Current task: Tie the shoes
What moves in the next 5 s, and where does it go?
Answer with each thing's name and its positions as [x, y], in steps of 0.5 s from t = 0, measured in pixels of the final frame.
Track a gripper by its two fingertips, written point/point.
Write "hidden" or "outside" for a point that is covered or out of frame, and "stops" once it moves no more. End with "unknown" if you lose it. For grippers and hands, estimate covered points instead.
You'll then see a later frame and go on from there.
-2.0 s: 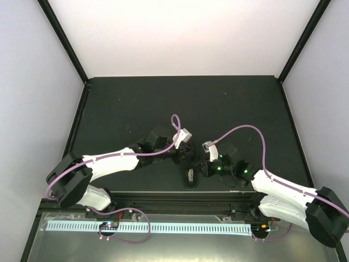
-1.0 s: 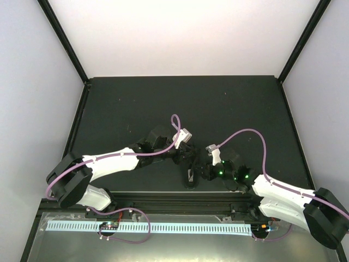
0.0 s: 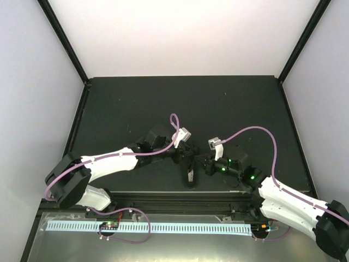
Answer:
right gripper: [196, 157]/[195, 161] [195, 163]/[195, 166] [194, 163]/[194, 166] [197, 163]/[197, 165] [187, 171]/[188, 174] [185, 170]/[185, 175] [192, 164]/[192, 168] [188, 167]/[189, 171] [179, 176]/[180, 179] [174, 185]/[175, 189] [182, 175]/[183, 181]

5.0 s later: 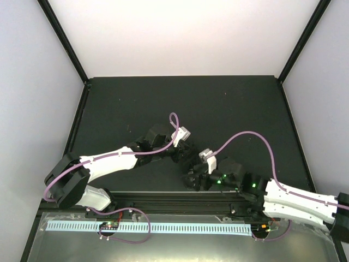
left gripper: [193, 151]/[192, 153] [193, 151]/[192, 153] [193, 151]/[192, 153] [193, 151]/[192, 153] [188, 152]/[187, 155] [180, 152]/[180, 154] [188, 154]/[186, 159] [190, 154]/[187, 160] [188, 152]/[186, 158] [189, 154]/[186, 160] [190, 156]/[187, 161]
right gripper: [182, 175]/[184, 181] [189, 164]/[189, 170] [191, 159]/[191, 164] [195, 158]/[195, 161] stops

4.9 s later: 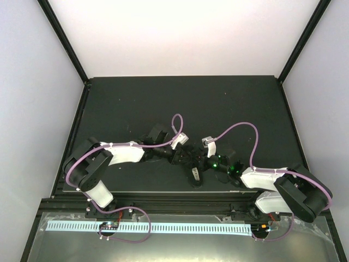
left gripper: [190, 156]/[187, 162] [189, 158]/[187, 161] [184, 154]/[183, 156] [179, 150]/[178, 152] [174, 150]/[174, 152] [173, 151]/[173, 153] [174, 152]/[173, 154] [174, 153]/[173, 155] [175, 153]/[174, 155] [180, 147]/[179, 150] [191, 137]/[188, 143]
right gripper: [197, 158]/[197, 161] [197, 158]/[197, 161] [198, 157]/[197, 163] [201, 157]/[200, 165] [203, 151]/[202, 159] [203, 152]/[200, 160] [201, 152]/[199, 158] [200, 152]/[199, 156] [205, 141]/[204, 144] [191, 142]/[191, 146] [175, 177]/[176, 181]

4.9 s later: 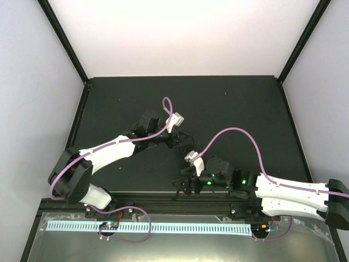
black shoelace: [187, 161] [187, 163] [188, 163] [190, 161] [191, 161] [191, 160] [195, 160] [199, 160] [204, 159] stops
left gripper: [190, 136]/[188, 142] [192, 142]/[189, 149] [191, 145]/[190, 148] [185, 170]/[181, 177] [184, 179]/[180, 183] [180, 175]/[178, 177] [170, 168]/[169, 171] [167, 164]/[166, 166] [180, 159]/[179, 162] [182, 158]/[180, 161] [178, 163]/[176, 167]
right gripper: [172, 182]/[173, 185] [197, 147]/[198, 154] [196, 147]/[196, 151] [200, 140]/[200, 143] [202, 142]/[202, 145] [209, 142]/[208, 145] [227, 150]/[226, 153] [239, 156]/[239, 159] stops

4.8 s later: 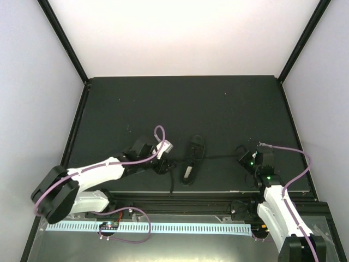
black shoelace: [202, 160] [202, 160] [202, 160] [202, 158] [200, 155] [188, 154] [188, 160] [189, 161] [189, 161] [189, 159] [187, 155]
left gripper: [177, 163]/[175, 167] [179, 162]/[178, 165] [182, 160]/[180, 164] [186, 159]/[184, 162] [190, 158]/[189, 161] [191, 158]/[190, 161] [194, 155]/[192, 158] [195, 154]/[193, 157] [195, 154]/[194, 156] [197, 151]/[196, 154] [177, 145]/[176, 147]
right gripper: [238, 158]/[237, 160] [238, 158]/[237, 160] [237, 157]/[237, 160] [236, 149]/[235, 152] [234, 135]/[233, 138] [190, 122]/[190, 124] [194, 150]/[194, 155] [193, 163]/[194, 168] [193, 163]/[194, 168] [194, 162]/[195, 165] [196, 162]/[196, 164]

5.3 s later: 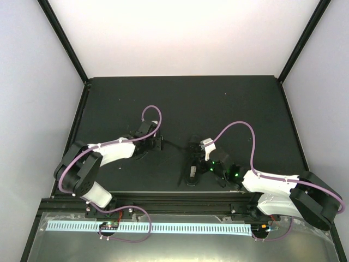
black shoelace: [185, 154] [185, 153] [186, 152] [186, 151] [186, 151] [186, 153] [188, 161] [190, 164] stops
left gripper: [164, 140]/[164, 142] [166, 137]/[165, 139] [168, 134]/[167, 137] [169, 133]/[168, 135] [170, 132]/[168, 134] [174, 133]/[172, 137] [195, 174]/[191, 178] [202, 186]/[198, 191] [198, 176]/[195, 181] [192, 157]/[190, 162] [196, 155]/[193, 160]

